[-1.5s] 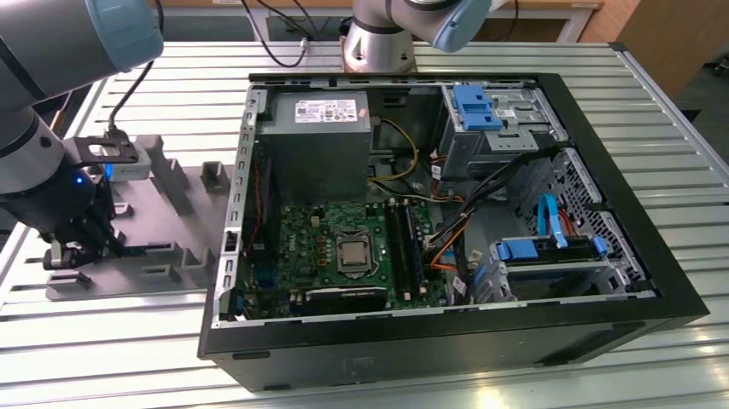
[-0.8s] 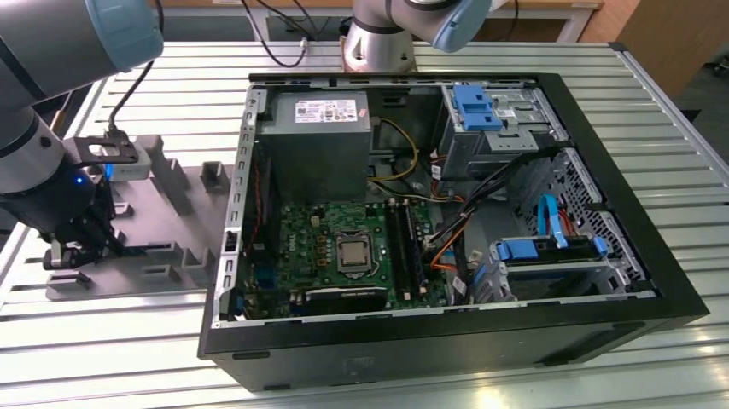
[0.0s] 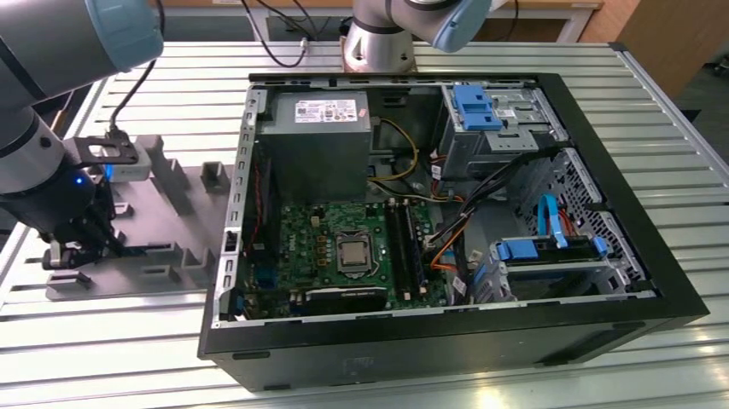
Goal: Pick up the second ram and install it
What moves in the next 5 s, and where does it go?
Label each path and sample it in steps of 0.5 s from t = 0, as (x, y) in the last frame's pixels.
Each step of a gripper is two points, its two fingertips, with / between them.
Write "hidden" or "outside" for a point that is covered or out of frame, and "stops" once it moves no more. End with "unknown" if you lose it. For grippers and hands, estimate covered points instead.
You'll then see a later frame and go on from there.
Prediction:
gripper: (117, 255)/(116, 257) (117, 255)/(116, 257) (116, 254)/(115, 257) (114, 252)/(113, 255) (112, 250)/(111, 253) (112, 250)/(111, 253) (112, 250)/(111, 252) (111, 249)/(110, 251) (109, 247)/(108, 250) stops

